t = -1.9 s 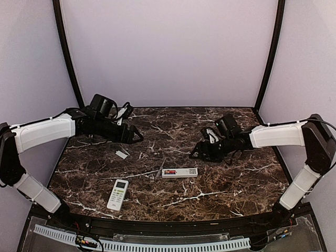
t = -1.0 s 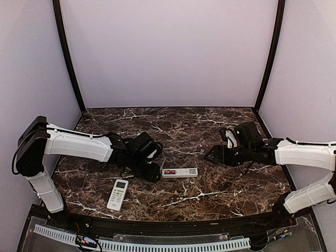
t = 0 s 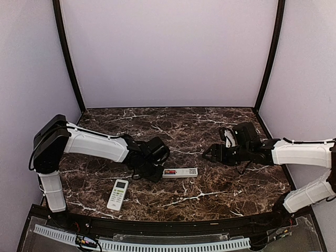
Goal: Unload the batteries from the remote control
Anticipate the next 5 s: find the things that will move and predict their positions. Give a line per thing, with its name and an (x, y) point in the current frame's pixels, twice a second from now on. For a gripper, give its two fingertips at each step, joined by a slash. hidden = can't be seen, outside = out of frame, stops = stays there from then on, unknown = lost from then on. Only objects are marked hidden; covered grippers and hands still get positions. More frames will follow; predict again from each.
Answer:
clear-handled screwdriver: hidden hidden (158, 145) (166, 141) (175, 137) (175, 138) (185, 144) (183, 158) (176, 168) stops
robot's left gripper: (153, 175)/(158, 177) (152, 174)/(155, 175) (153, 155)/(156, 156) (169, 152)/(171, 152) (172, 151)/(173, 151) (164, 149)/(172, 150) (149, 121)/(155, 128) (160, 134)/(155, 150) (165, 146)/(160, 156) (165, 150)/(163, 154) (163, 155)/(162, 156)
robot's right gripper: (203, 156)/(216, 159) (203, 154)/(216, 157) (199, 144)/(209, 147) (176, 139)/(183, 140) (170, 142)/(174, 143) (172, 141)/(173, 141) (183, 146)/(183, 146) (179, 165)/(179, 164) (175, 173)/(174, 173) (175, 174)/(174, 174) (177, 175)/(175, 175)

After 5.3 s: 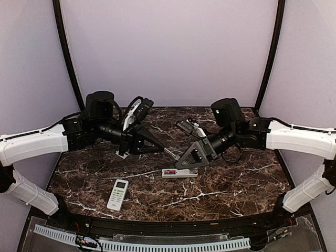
clear-handled screwdriver: (180, 161) (170, 134) (170, 132) (170, 132) (170, 132) (169, 132) (169, 132) (168, 132) (167, 130) (167, 127) (166, 127)
robot's left gripper: (163, 147)/(163, 148) (151, 126)/(151, 126) (150, 124)/(150, 124) (150, 125)/(150, 125) (150, 125)/(150, 125) (150, 125)/(150, 125) (149, 125)/(149, 125) (149, 124)/(149, 124) (146, 122)/(146, 122) stops
robot's right gripper: (177, 167)/(176, 166) (187, 142)/(193, 142) (174, 129)/(177, 128) (167, 129)/(170, 127) (164, 131)/(166, 130) (164, 132)/(165, 131) (164, 131)/(164, 130) (162, 132)/(164, 131) (162, 132)/(164, 131) (163, 131)/(165, 130) (164, 129)/(165, 128)

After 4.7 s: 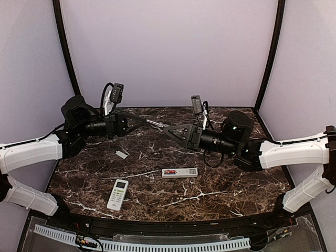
clear-handled screwdriver: (166, 127) (166, 127) (166, 127) (169, 127) (185, 131) (196, 153) (191, 161) (189, 165) (188, 168) stops
robot's left gripper: (145, 120)/(145, 120) (146, 120)/(146, 120) (146, 121)/(146, 121) (146, 121)/(146, 122) (147, 121)/(150, 122) (152, 151)/(160, 149) (158, 169)/(165, 168) (159, 172)/(164, 172) (160, 172)/(164, 172) stops
robot's right gripper: (164, 130)/(165, 130) (164, 128)/(165, 128) (164, 128)/(165, 128) (165, 127)/(165, 127) (184, 128)/(185, 128) (194, 156)/(196, 156) (186, 162)/(189, 162) (186, 165)/(188, 165) (185, 168)/(187, 167) stops

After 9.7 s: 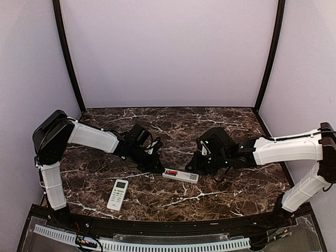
clear-handled screwdriver: (190, 168) (190, 170) (189, 172) (189, 172) (187, 171) (184, 170) (183, 170) (183, 169) (184, 164) (195, 164) (208, 173)
red battery: (172, 172) (172, 172) (172, 172) (172, 172) (172, 171) (173, 170) (173, 169) (176, 161) (179, 152) (180, 148) (180, 147)
robot's left gripper: (163, 172)/(164, 172) (163, 172)/(164, 172) (163, 172)/(164, 172) (163, 172)/(164, 172) (164, 172)/(165, 172) (162, 171)/(164, 170) (152, 150)/(155, 149) (152, 151)/(156, 150) (153, 152)/(157, 151) (156, 162)/(163, 160) (157, 167)/(165, 165)
robot's right gripper: (186, 169)/(188, 169) (185, 172)/(187, 173) (185, 174)/(187, 174) (185, 174)/(187, 174) (181, 172)/(183, 173) (180, 171)/(182, 172) (180, 170)/(182, 171) (179, 170)/(181, 170) (180, 166)/(182, 166) (191, 164)/(193, 164) (208, 174)/(210, 174)

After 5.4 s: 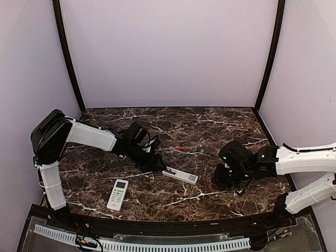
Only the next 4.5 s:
clear-handled screwdriver: (215, 180) (207, 177) (202, 172) (198, 169) (188, 171) (185, 172) stops
robot's right gripper: (212, 180)/(215, 181) (205, 178)/(207, 179) (200, 172)/(202, 173) (196, 168)/(198, 168) (184, 171)/(187, 172) (182, 173)/(184, 173) stops

